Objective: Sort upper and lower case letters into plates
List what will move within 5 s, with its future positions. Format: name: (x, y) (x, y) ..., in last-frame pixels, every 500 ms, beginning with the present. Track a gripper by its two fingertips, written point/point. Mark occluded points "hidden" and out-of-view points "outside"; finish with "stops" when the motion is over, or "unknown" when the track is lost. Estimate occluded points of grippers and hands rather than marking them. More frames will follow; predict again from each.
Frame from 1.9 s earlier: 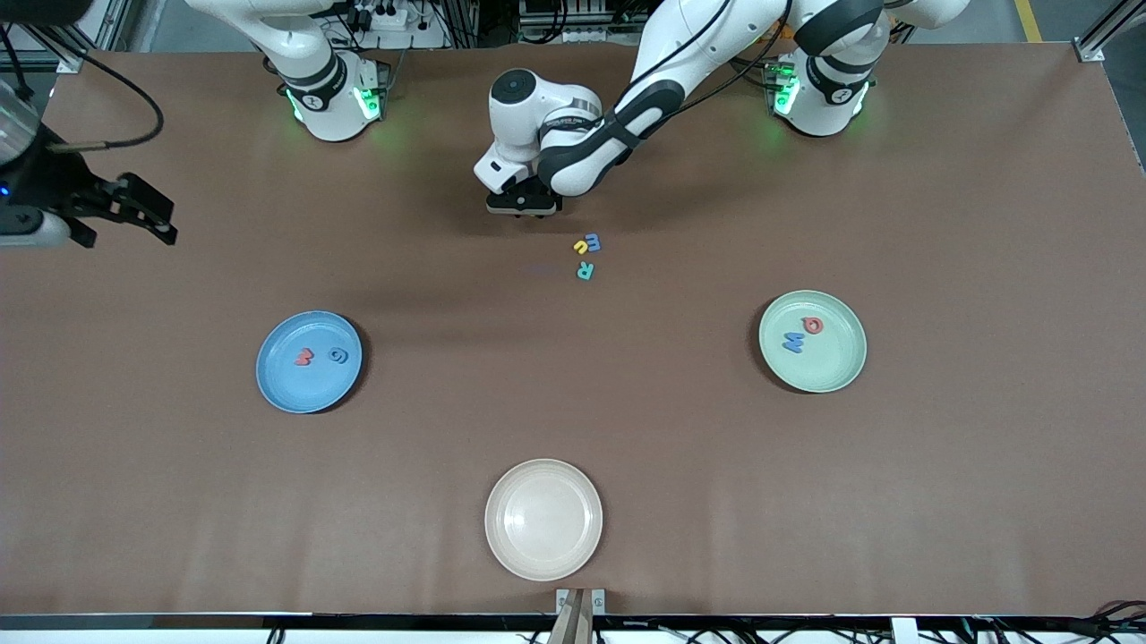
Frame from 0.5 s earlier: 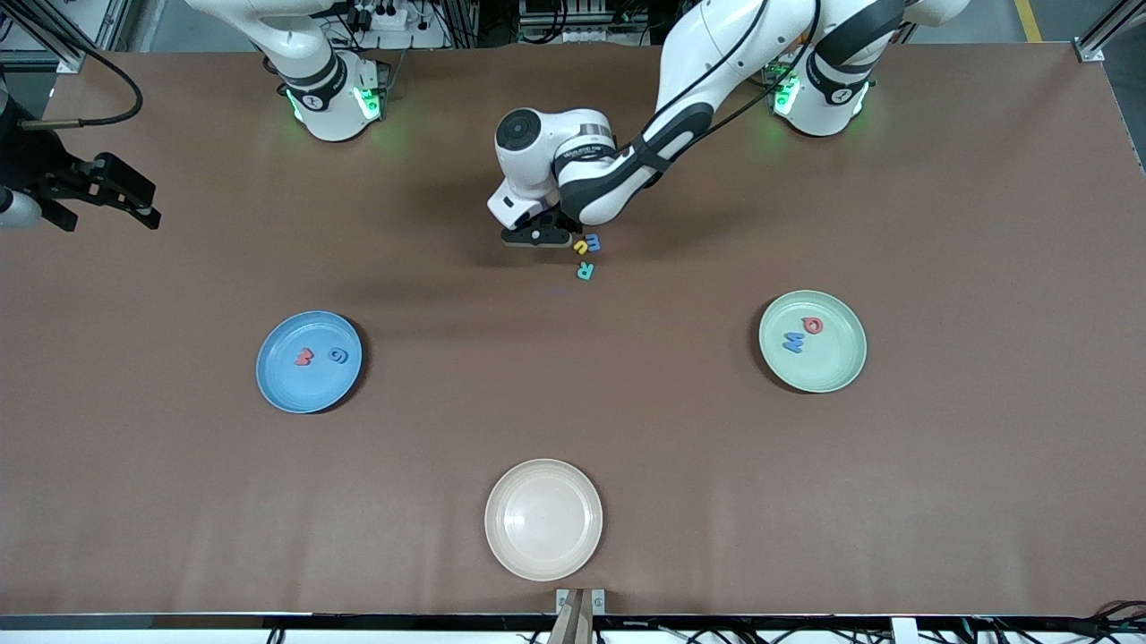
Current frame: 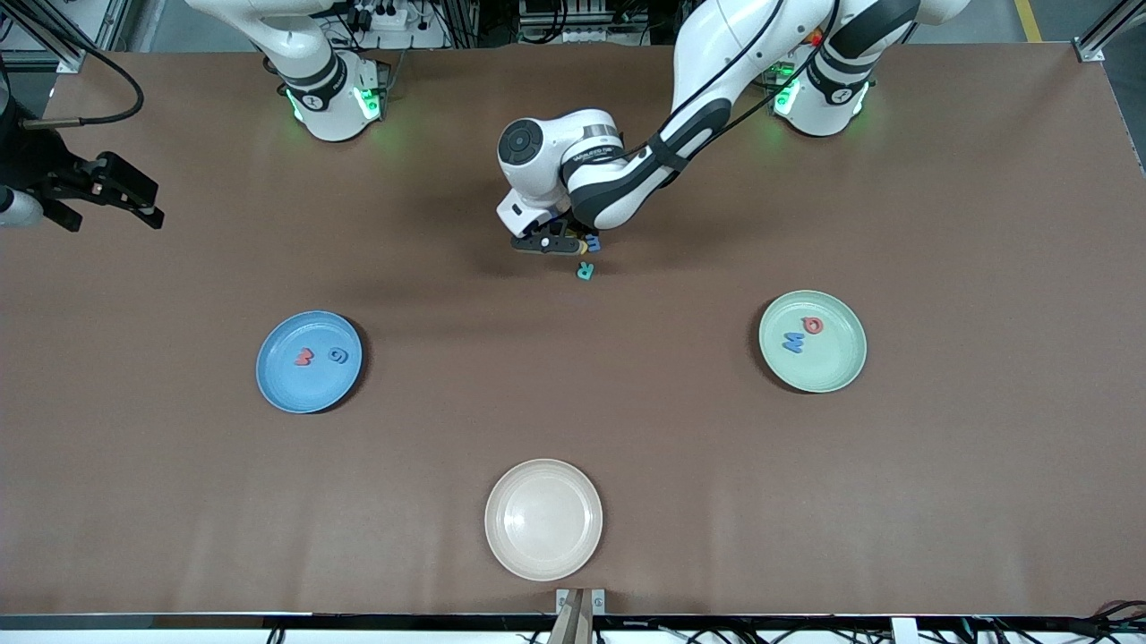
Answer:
robot's left gripper: (561, 236)/(579, 236) (604, 257)/(623, 260) (686, 296)/(705, 302) (747, 308)/(765, 318) (786, 317)/(804, 328) (788, 316)/(808, 329) (768, 312)/(811, 333) (717, 316)/(765, 320) (715, 323)/(762, 323) (713, 325)/(760, 320) (708, 326)/(753, 318)
robot's right gripper: (83, 225)/(159, 222) (90, 226)/(165, 222) (115, 236)/(189, 230) (210, 251)/(280, 235) (323, 263)/(384, 237) (449, 260)/(497, 225) (541, 236)/(581, 206) (572, 239)/(604, 210) (591, 253)/(600, 223) (601, 254)/(595, 230) (608, 252)/(597, 228)

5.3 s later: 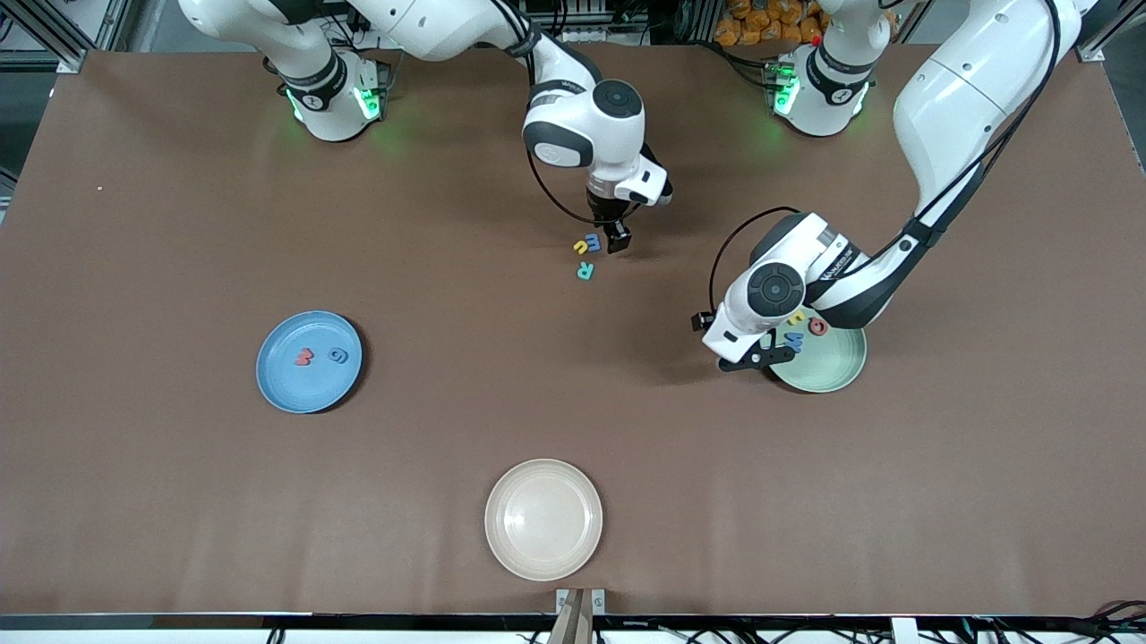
blue letter m: (593, 241) (593, 241) (593, 241) (593, 241) (593, 238) hidden hidden hidden hidden hidden (326, 347)
robot's left gripper: (707, 326)/(753, 318) (704, 326)/(749, 317) (704, 326)/(749, 318) (703, 327)/(749, 318) (703, 328)/(749, 320) (703, 330)/(748, 321) (677, 320)/(723, 315) (606, 293)/(654, 294) (579, 276)/(626, 280) (568, 273)/(613, 273) (562, 273)/(605, 271)
robot's right gripper: (611, 251)/(599, 227) (602, 253)/(590, 229) (601, 254)/(590, 230) (599, 253)/(588, 230) (597, 248)/(590, 233) (594, 249)/(589, 233) (555, 255)/(555, 235) (394, 302)/(402, 280) (288, 327)/(300, 308) (286, 348)/(299, 331) (270, 366)/(301, 330)

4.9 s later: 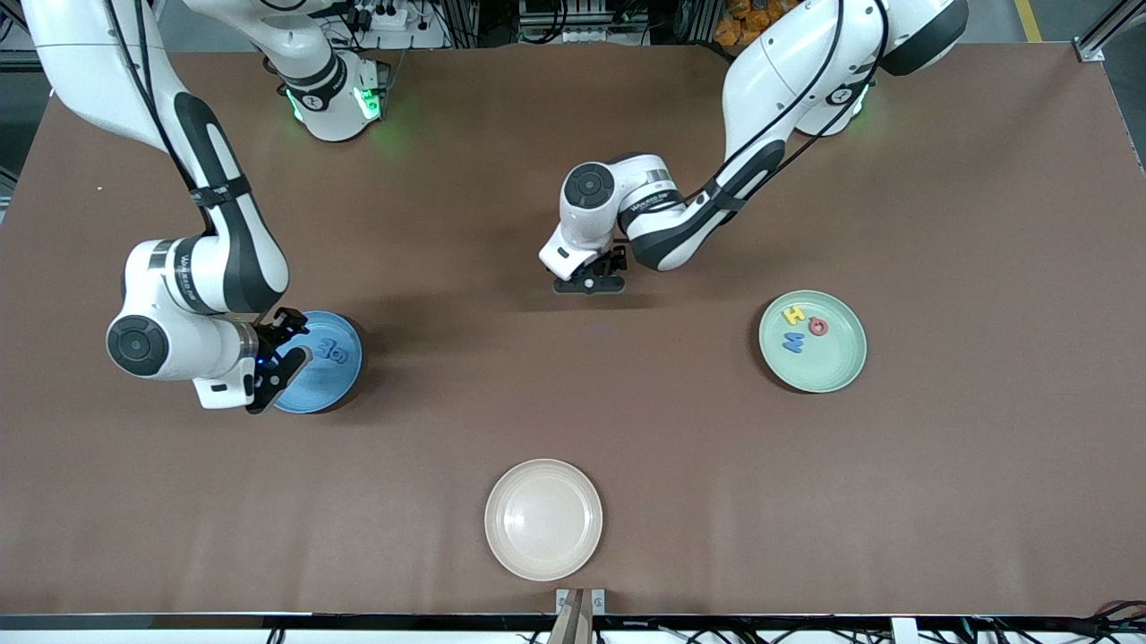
robot's left gripper: (563, 274)/(606, 272) (569, 277)/(601, 275) (572, 277)/(597, 276) (577, 277)/(592, 277) (581, 281)/(595, 280) (622, 293)/(636, 293) (699, 307)/(714, 310) (798, 324)/(812, 330) (795, 318)/(823, 329) (817, 345)/(872, 361) (883, 329)/(953, 339)
robot's right gripper: (273, 363)/(301, 330) (237, 368)/(276, 328) (177, 332)/(232, 293) (96, 271)/(168, 245) (100, 246)/(173, 243) (93, 258)/(165, 257) (99, 261)/(171, 260) (99, 261)/(172, 260) (98, 261)/(170, 260) (101, 260)/(173, 259) (166, 247)/(236, 240)

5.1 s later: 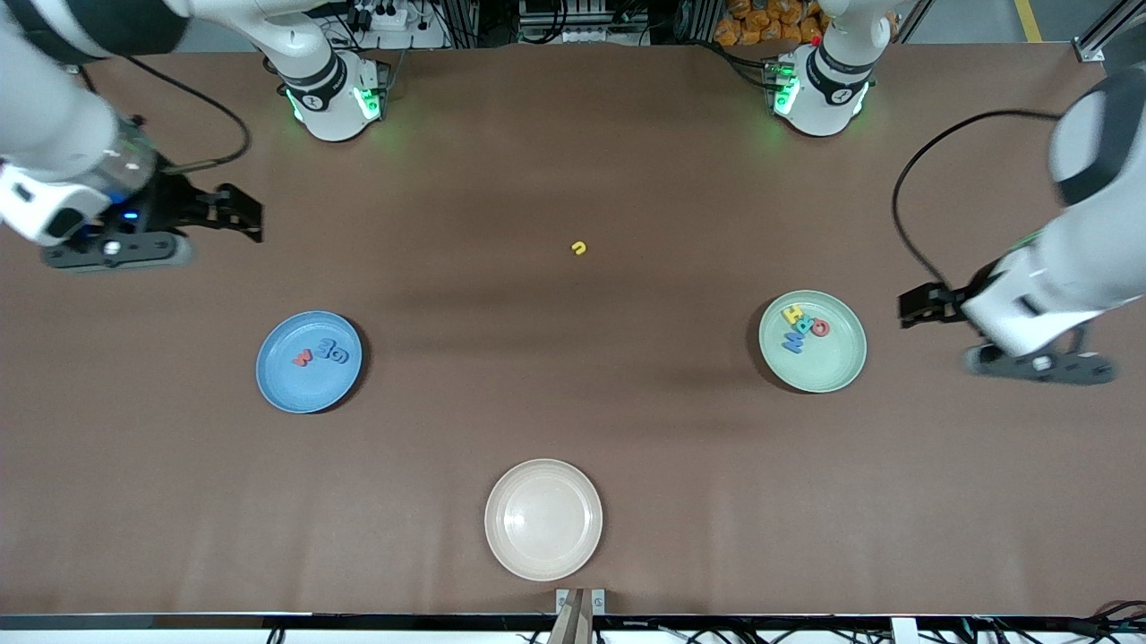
robot's left gripper: (903, 324)/(974, 331) (949, 288)/(1022, 290) (959, 282)/(1031, 282) (954, 258)/(1032, 261) (942, 247)/(1014, 251) (962, 250)/(1032, 250) (975, 250)/(1048, 250) stops
robot's right gripper: (186, 243)/(255, 236) (301, 237)/(365, 230) (397, 244)/(455, 227) (466, 243)/(517, 222) (516, 237)/(564, 218) (555, 239)/(596, 219) (564, 245)/(597, 226) (565, 253)/(594, 236) (562, 258)/(589, 244) (576, 251)/(588, 245) (557, 262)/(569, 257)

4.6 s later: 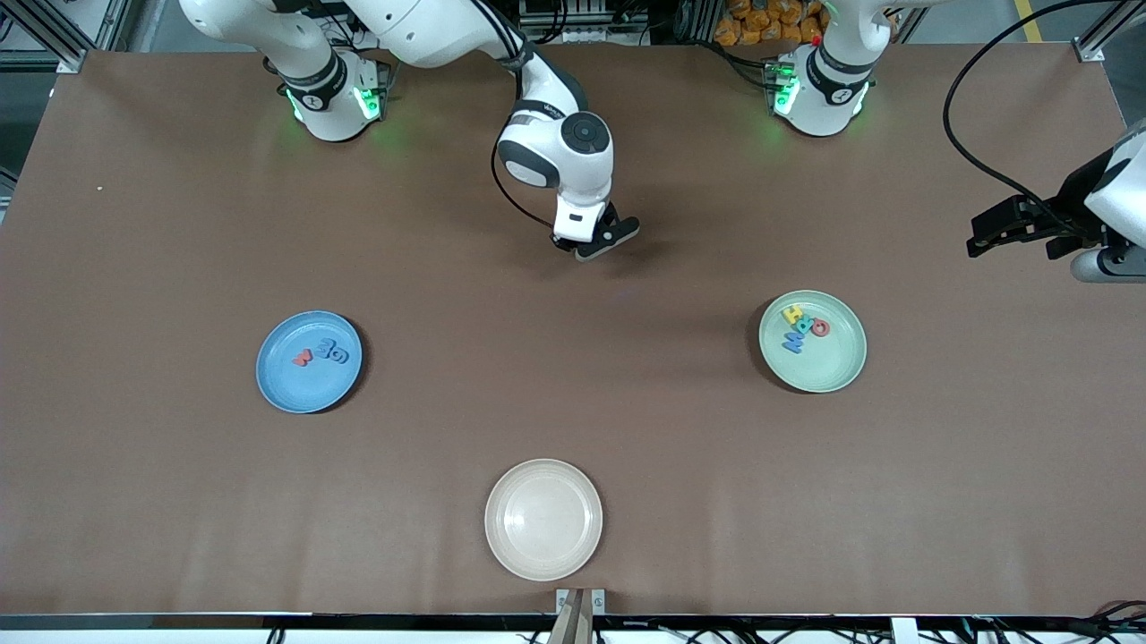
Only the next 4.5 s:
robot's right gripper: (577, 251)/(588, 245) (523, 268)/(535, 263) (364, 322)/(379, 319) (300, 356)/(315, 356) (271, 369)/(305, 370) (219, 358)/(275, 362) (137, 294)/(202, 299) (70, 251)/(143, 254) (58, 241)/(135, 241) (64, 236)/(142, 236)

